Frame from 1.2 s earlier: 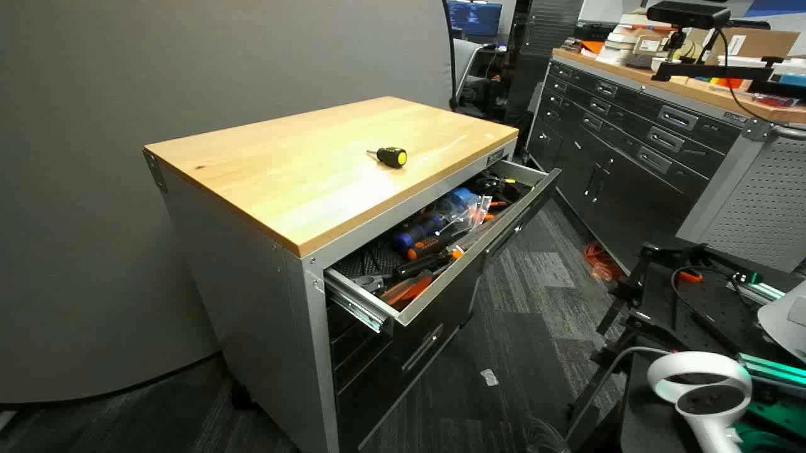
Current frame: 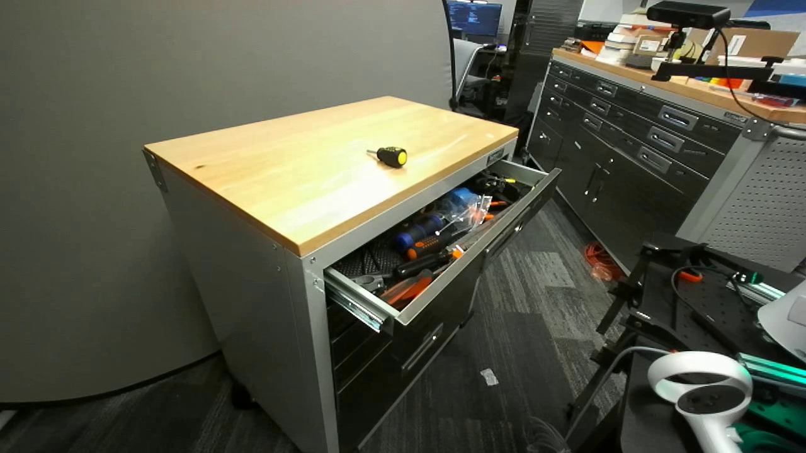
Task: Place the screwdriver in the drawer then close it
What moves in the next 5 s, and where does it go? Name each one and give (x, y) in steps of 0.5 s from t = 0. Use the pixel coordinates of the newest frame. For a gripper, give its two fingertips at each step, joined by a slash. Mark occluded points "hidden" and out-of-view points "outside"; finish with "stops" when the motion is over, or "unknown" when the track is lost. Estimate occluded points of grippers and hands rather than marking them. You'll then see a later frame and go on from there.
black and yellow stubby screwdriver: (389, 157) (389, 157) (389, 157) (389, 157) (389, 157) (389, 157) (389, 157) (389, 157) (389, 155) (391, 151) (421, 138)
gripper: outside (652, 73)/(627, 88) (537, 163)/(505, 179) (438, 164)/(397, 177) (400, 145)/(360, 159) (391, 140)/(351, 153) (377, 125)/(345, 140) (401, 125)/(373, 141) (405, 151)/(384, 162) (399, 152)/(388, 158) (430, 136)/(420, 142)

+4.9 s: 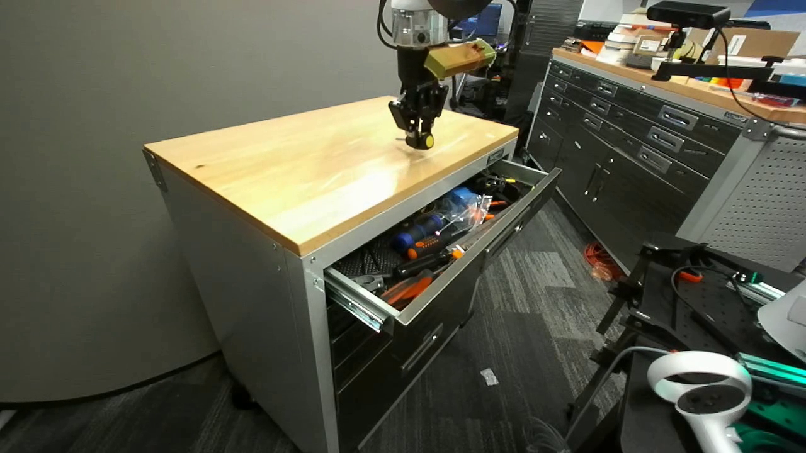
black and yellow stubby screwdriver: (417, 141) (449, 121) (477, 147) (502, 176) (477, 219) (474, 225) (474, 225) (474, 225) hidden hidden hidden
black metal tool drawer: (446, 244) (446, 244) (446, 244) (446, 244) (446, 244) (446, 244) (446, 244) (445, 244) (435, 238) (424, 233) (417, 229)
gripper: (425, 141)/(415, 146) (457, 119)/(447, 125) (500, 140)/(488, 148) (512, 171)/(496, 181) (525, 176)/(489, 198) (562, 182)/(540, 208) (566, 222)/(560, 232) (529, 254)/(529, 255) (480, 263)/(480, 263) (433, 253)/(433, 253) (429, 241)/(422, 246)

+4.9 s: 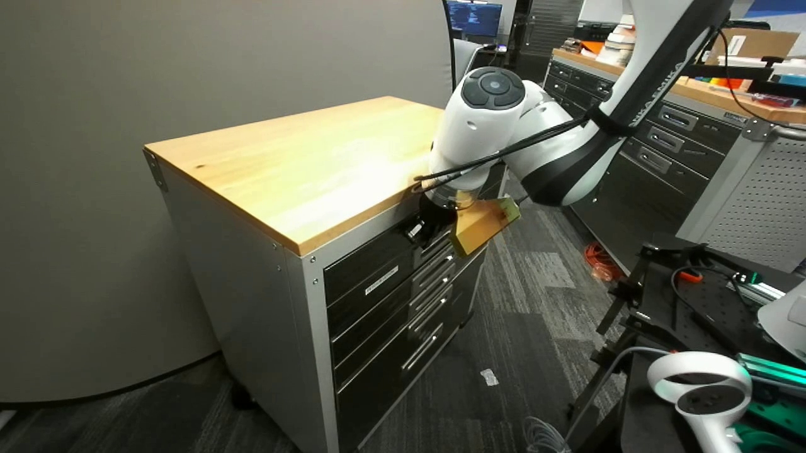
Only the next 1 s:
gripper: (424, 245)/(421, 247) (446, 218)/(425, 231) (435, 166)/(400, 176)

